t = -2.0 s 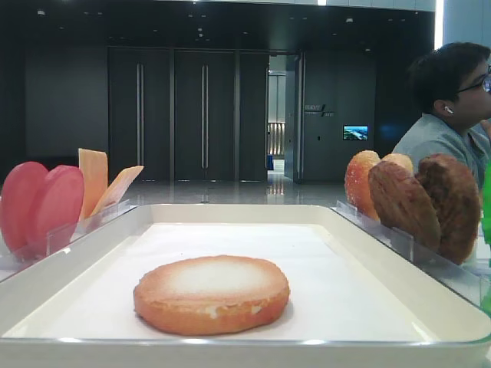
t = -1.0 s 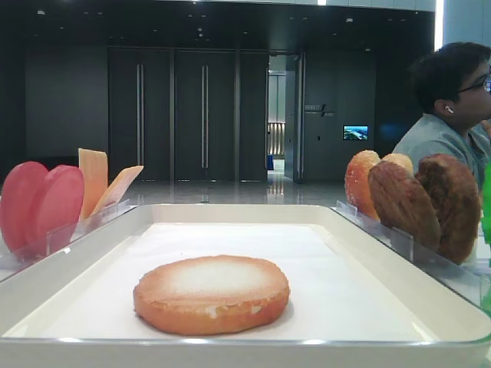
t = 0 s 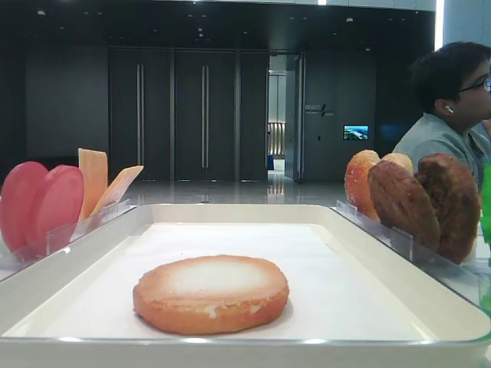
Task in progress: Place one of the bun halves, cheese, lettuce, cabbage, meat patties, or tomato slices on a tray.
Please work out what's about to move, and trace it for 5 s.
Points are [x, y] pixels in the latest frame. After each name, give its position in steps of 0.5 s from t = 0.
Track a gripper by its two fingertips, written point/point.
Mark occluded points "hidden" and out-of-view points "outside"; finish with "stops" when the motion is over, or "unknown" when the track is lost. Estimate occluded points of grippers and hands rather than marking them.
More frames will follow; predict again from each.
green lettuce leaf: [488, 209] [488, 209] [488, 209] [488, 209] [488, 209] [488, 209] [488, 209] [487, 200] [487, 199] [487, 169] [462, 114]

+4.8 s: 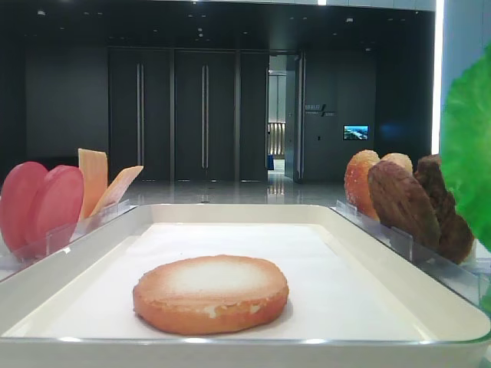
green lettuce leaf: [483, 146] [439, 80] [231, 33] [53, 64] [45, 127] [79, 184] [128, 213] [163, 235] [179, 246] [195, 257] [202, 266]
toasted bun half: [211, 294] [211, 294] [211, 294] [211, 294] [211, 294] [211, 294] [211, 294] [214, 294] [220, 294] [226, 294] [225, 295]
black robot gripper: outside outside outside outside outside [103, 80]/[117, 92] [144, 120]/[157, 128] [178, 149]/[190, 155] [202, 165]/[214, 170] [225, 181]/[238, 185] [234, 190]/[280, 196]

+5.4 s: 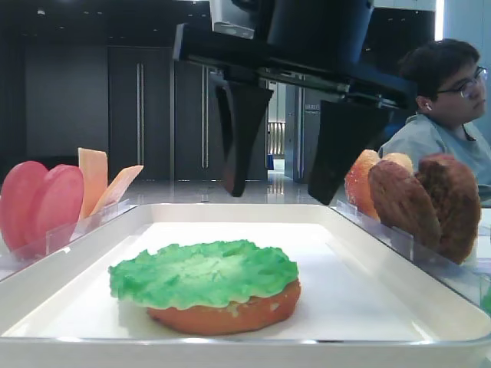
black robot gripper: [235, 194]/[321, 202] [254, 175]/[338, 175] [249, 109]/[336, 109] [244, 46]/[335, 45] outside outside outside outside outside outside outside

